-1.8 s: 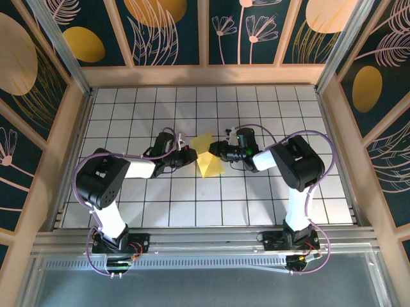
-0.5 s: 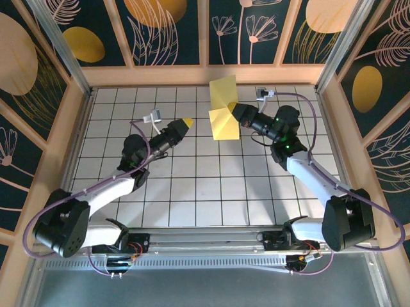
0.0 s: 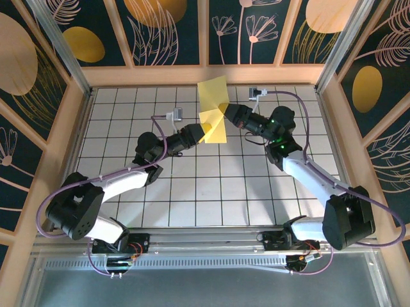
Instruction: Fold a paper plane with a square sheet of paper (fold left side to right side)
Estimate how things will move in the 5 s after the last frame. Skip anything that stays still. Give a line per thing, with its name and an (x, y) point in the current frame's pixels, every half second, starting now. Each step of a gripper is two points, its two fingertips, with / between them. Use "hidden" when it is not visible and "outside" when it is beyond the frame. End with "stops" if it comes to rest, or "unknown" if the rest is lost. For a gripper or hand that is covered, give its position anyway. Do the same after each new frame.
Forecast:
yellow paper: (213, 110) (213, 112) (212, 113) (207, 116) (199, 137) (196, 158) (206, 164) stops
robot's left gripper: (210, 128)/(210, 126) (210, 127)/(211, 127) (208, 128)/(208, 128) (201, 139)/(201, 139) (189, 154)/(189, 154) (194, 169)/(197, 170) (209, 171)/(219, 172) (199, 157)/(210, 154) (188, 155)/(197, 149) (188, 157)/(197, 151) (187, 158)/(196, 152)
robot's right gripper: (220, 107)/(220, 107) (219, 107)/(219, 107) (224, 111)/(229, 111) (250, 124)/(272, 124) (261, 132)/(286, 135) (260, 135)/(283, 138) (255, 137)/(278, 140) (241, 145)/(250, 149) (219, 161)/(219, 161) (218, 162)/(218, 162) (215, 157)/(215, 157)

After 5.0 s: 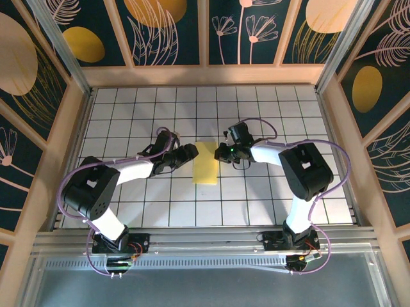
robot's left gripper: (187, 158)/(196, 152) (188, 160)/(194, 156) (191, 164)/(195, 162) (193, 166)/(196, 164) (195, 165)/(195, 165) (196, 164)/(196, 164) (197, 164)/(197, 164) (197, 164)/(197, 164) (197, 164)/(197, 164) (189, 162)/(194, 159) (190, 151)/(191, 151)
robot's right gripper: (215, 157)/(215, 157) (215, 161)/(215, 161) (215, 160)/(215, 160) (214, 160)/(214, 160) (214, 160)/(214, 160) (214, 157)/(224, 157) (205, 185)/(219, 175) (199, 184)/(211, 171) (200, 179)/(204, 175) stops

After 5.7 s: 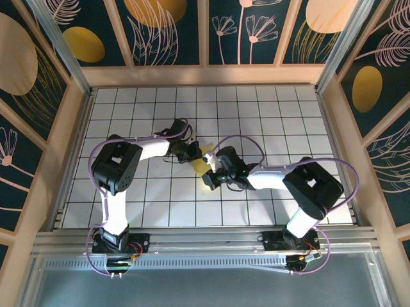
robot's right gripper: (203, 178)/(203, 178) (207, 177)/(207, 177) (211, 173)/(211, 173) (212, 173)/(213, 173) stops

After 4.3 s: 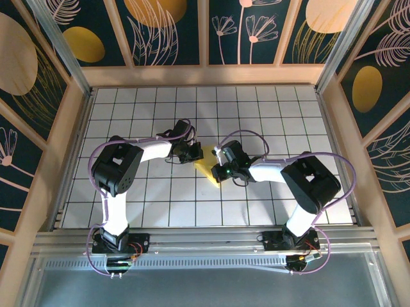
robot's left gripper: (201, 158)/(201, 158) (201, 158)/(201, 158) (201, 158)/(201, 158) (201, 158)/(201, 158) (198, 157)/(201, 156) (192, 157)/(192, 157) (203, 167)/(203, 167) stops
robot's right gripper: (213, 172)/(213, 172) (214, 172)/(214, 172) (213, 171)/(213, 171) (213, 172)/(213, 172) (212, 172)/(212, 172) (211, 172)/(211, 172) (211, 172)/(211, 172) (211, 172)/(211, 172) (211, 171)/(212, 171) (215, 167)/(220, 165) (212, 174)/(212, 174)

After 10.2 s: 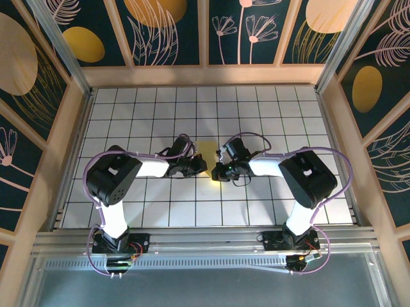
robot's left gripper: (206, 168)/(206, 168) (205, 167)/(205, 167) (196, 159)/(196, 159) (183, 150)/(183, 150) (198, 158)/(198, 158) stops
robot's right gripper: (213, 179)/(213, 179) (214, 178)/(214, 178) (212, 176)/(212, 176) (212, 176)/(212, 176) (212, 176)/(212, 176) (212, 176)/(212, 176) (210, 172)/(210, 172) (204, 168)/(204, 168) (203, 169)/(203, 169) (206, 171)/(206, 171) (208, 174)/(209, 174)

